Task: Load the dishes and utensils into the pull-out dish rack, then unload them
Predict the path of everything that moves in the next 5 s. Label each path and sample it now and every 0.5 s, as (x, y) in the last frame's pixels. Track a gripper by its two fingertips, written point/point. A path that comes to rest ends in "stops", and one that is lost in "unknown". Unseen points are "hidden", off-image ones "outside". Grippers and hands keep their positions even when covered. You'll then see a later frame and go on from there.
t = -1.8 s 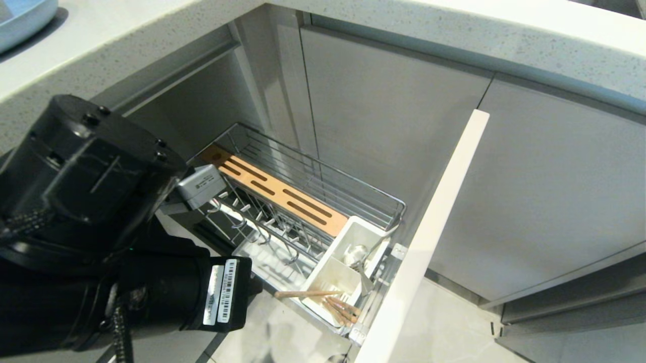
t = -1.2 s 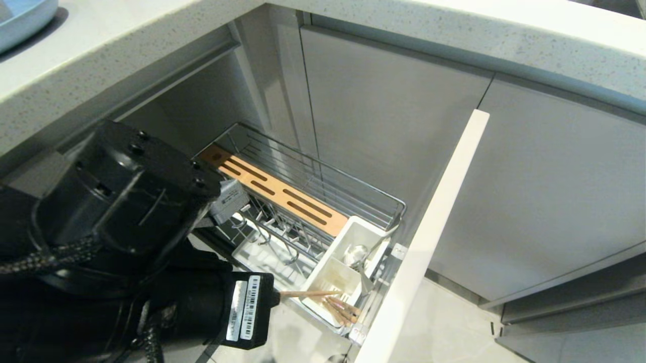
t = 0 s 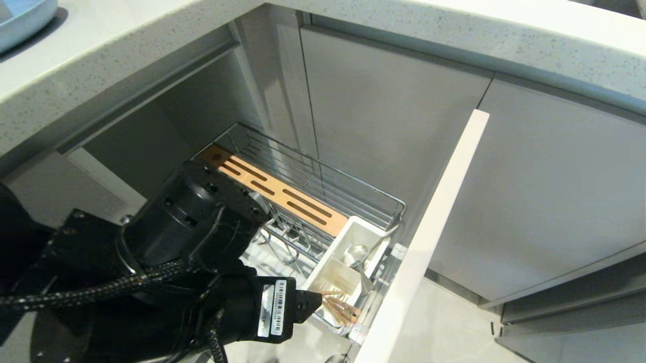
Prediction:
wooden chopstick: (308, 293) (308, 293) (308, 293) (307, 293) (307, 292) (299, 275) (273, 260) (244, 213) (178, 112) hidden hidden
robot's left gripper: (257, 297)/(319, 304) (259, 294)/(325, 298) (264, 294)/(320, 297) (290, 295)/(295, 296) (289, 294)/(294, 294) (272, 268)/(277, 268) (229, 249)/(234, 248) (178, 202)/(183, 200) (86, 105)/(87, 99) outside outside

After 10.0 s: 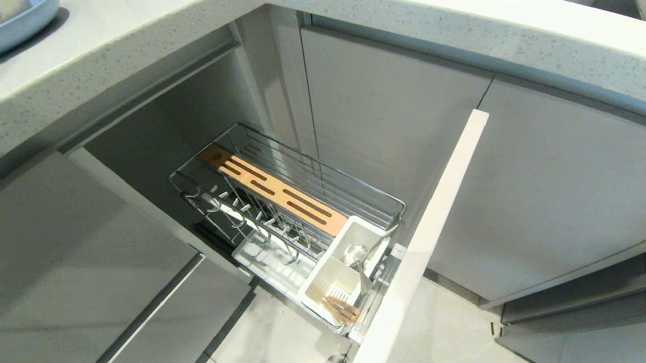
robot's left gripper: outside outside outside (237, 75)/(238, 74) (291, 123)/(292, 122) (324, 173)/(335, 170) (331, 202)/(371, 191) (348, 218)/(399, 201) (356, 238)/(414, 223) (357, 242)/(416, 226) (366, 239)/(406, 228)

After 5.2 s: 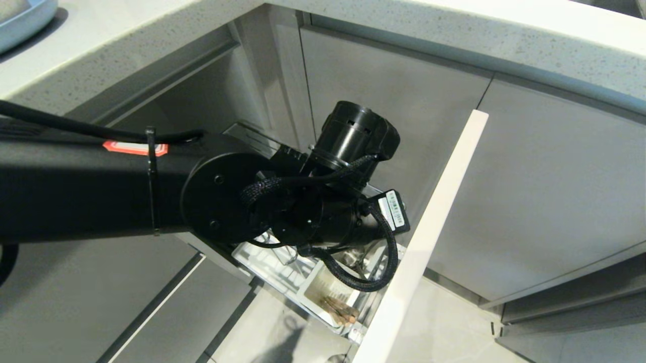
metal fork: (373, 249) (366, 244) (359, 239) (349, 235) (344, 232) (330, 209) (291, 147) (230, 47) hidden hidden hidden
robot's left gripper: (372, 237)/(400, 229) (380, 233)/(390, 230) (366, 216)/(371, 215) (342, 204)/(343, 203) (333, 208)/(334, 208) (316, 183)/(317, 183) (261, 116)/(262, 116) outside outside stops

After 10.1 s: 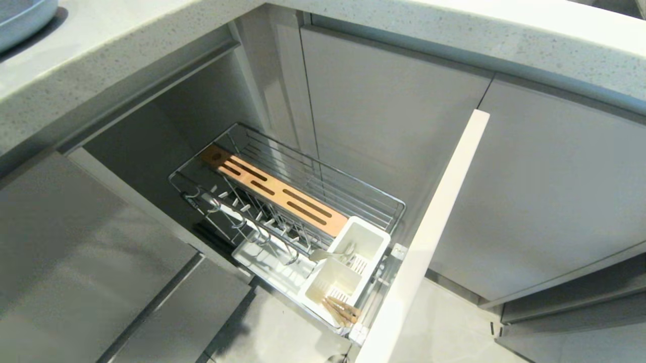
pull-out dish rack drawer: (323, 232) (323, 232) (323, 232) (323, 232) (323, 232) (320, 231) (310, 225) (293, 213) (271, 197) (252, 183) (234, 171)
robot's left gripper: outside (234, 56)/(235, 55) (363, 175)/(365, 174) (430, 259)/(433, 259) (448, 313)/(451, 313) (434, 309)/(436, 309) (410, 288)/(412, 288) (369, 253)/(371, 254) (333, 226)/(334, 226) (293, 199)/(295, 199) (255, 179)/(256, 179)

